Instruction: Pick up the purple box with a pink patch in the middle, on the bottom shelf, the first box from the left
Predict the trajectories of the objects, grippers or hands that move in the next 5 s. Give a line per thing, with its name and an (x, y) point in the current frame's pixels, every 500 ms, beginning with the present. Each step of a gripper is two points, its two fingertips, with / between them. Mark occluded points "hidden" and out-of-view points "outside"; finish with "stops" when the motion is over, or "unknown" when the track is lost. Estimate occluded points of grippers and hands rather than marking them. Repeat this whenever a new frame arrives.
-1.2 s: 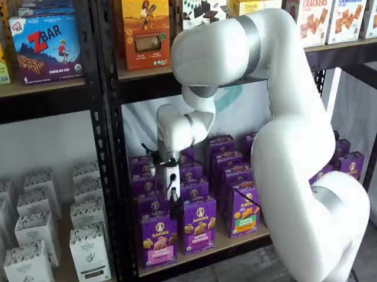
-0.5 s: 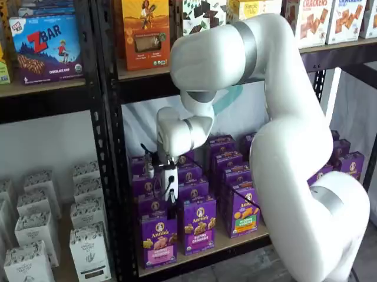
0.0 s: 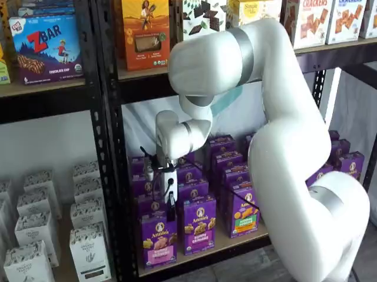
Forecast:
white gripper with black fingers: (171, 221)/(167, 209) (171, 227)/(166, 214) (170, 232)/(165, 219) (167, 237)/(163, 224) (167, 238)/(163, 226) (167, 237)/(164, 228) (167, 237)/(164, 230) (167, 237)/(164, 230) (168, 235)/(166, 228) (170, 234)/(167, 227) (173, 230)/(171, 223)

